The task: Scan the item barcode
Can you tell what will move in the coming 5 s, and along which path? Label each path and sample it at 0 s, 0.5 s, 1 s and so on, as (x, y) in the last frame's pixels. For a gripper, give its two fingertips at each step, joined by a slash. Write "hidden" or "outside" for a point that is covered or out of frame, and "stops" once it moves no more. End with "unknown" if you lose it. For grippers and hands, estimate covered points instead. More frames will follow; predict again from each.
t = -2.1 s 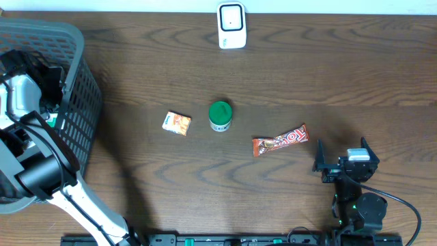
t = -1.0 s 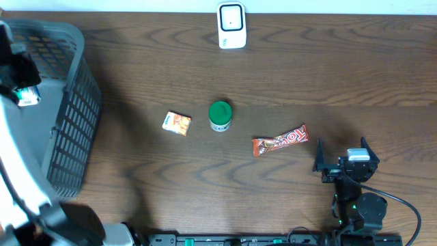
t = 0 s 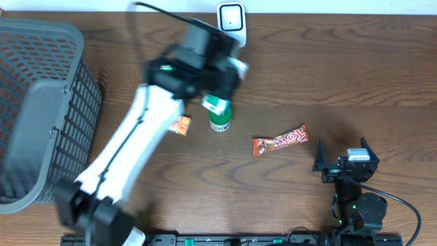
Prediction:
white and green box: (226, 86) (245, 94) (260, 100) (259, 98) (259, 96) (259, 96) (259, 96) (259, 96) (258, 98) (255, 105) (252, 113)
robot's left gripper: (229, 70)/(242, 77) (267, 88)/(279, 95) (256, 88)/(268, 80) (263, 78)/(284, 57) (201, 24)/(244, 20) outside outside/(27, 69) outside/(0, 111) outside/(2, 110) stops
robot's right gripper: (320, 140)/(359, 138) (320, 140)/(359, 138) (320, 140)/(359, 138) (320, 140)/(359, 138) (320, 140)/(359, 138) (317, 136)/(355, 131) (288, 107)/(320, 97) (255, 108)/(278, 95) (255, 106)/(272, 94) (254, 113)/(262, 108) (258, 117)/(265, 113)

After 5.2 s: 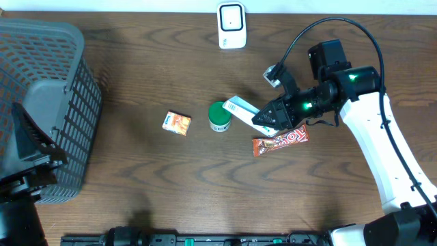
white and green box: (251, 116) (253, 94) (264, 60) (258, 29) (250, 27) (245, 42) (243, 51) (242, 53) (242, 53) (236, 54) (234, 54)
robot's left gripper: outside/(2, 110) outside/(9, 111) (7, 160)/(70, 146) (35, 194)/(91, 184) stops
robot's right gripper: (254, 120)/(260, 116) (247, 118)/(250, 114) (264, 69)/(274, 62) (270, 22)/(281, 16) (247, 39)/(251, 32) (253, 47)/(255, 41) (261, 69)/(271, 56) (249, 63)/(274, 47) (247, 70)/(268, 53) (256, 58)/(256, 58) (257, 45)/(257, 45)

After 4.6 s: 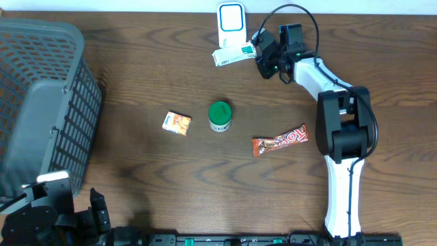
robot's right gripper: (257, 61)/(257, 61) (248, 42)/(248, 42) (227, 39)/(227, 39) (232, 50)/(232, 50) (244, 77)/(244, 77) (239, 47)/(244, 45) (229, 46)/(229, 46) (231, 51)/(231, 51) (233, 52)/(233, 52) (235, 57)/(235, 57) (233, 54)/(233, 54)

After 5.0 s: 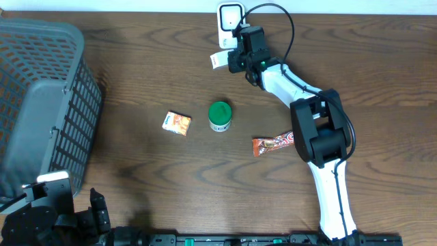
white and green box: (231, 56) (231, 56) (233, 61) (235, 65) (236, 62) (236, 60) (237, 58) (243, 58) (250, 51) (251, 55) (264, 54)
robot's right gripper: (233, 54)/(233, 54) (231, 52)/(231, 52) (235, 68)/(235, 68) (253, 74)/(253, 74) (202, 61)/(231, 58) (203, 54)/(206, 56) (202, 52)/(202, 52) (216, 64)/(216, 64) (237, 65)/(256, 70) (233, 67)/(260, 77) (258, 64)/(261, 65)

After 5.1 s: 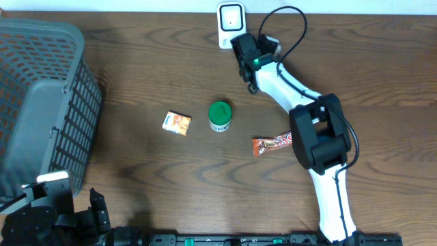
white and green box: (268, 53) (363, 86) (424, 131) (425, 143) stops
red candy bar: (281, 141) (281, 141) (281, 141) (281, 141) (280, 141) (280, 141) (277, 152) (275, 163) (274, 168) stops
robot's right gripper: (262, 70)/(265, 71) (352, 88)/(358, 90) (430, 129)/outside (415, 69)/outside (283, 112)/(314, 118) (276, 132)/(302, 128) (288, 141)/(288, 141) (265, 122)/(292, 119) (239, 182)/(266, 172) (243, 178)/(264, 172) (262, 181)/(263, 181)

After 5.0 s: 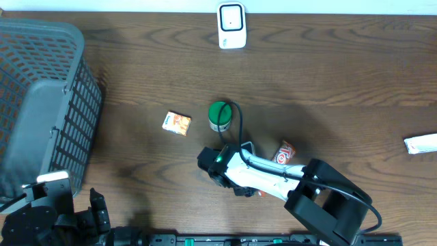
red candy bar: (274, 169) (221, 166) (208, 166) (218, 162) (224, 156) (228, 153) stops
robot's right gripper: (262, 181)/(263, 181) (206, 164)/(206, 164) (215, 176)/(215, 176) (245, 161)/(273, 154) (234, 150)/(247, 144) (218, 133)/(218, 133) (218, 141)/(218, 141) (228, 137)/(228, 137) (235, 144)/(252, 140) (230, 163)/(251, 149) (228, 167)/(240, 157)

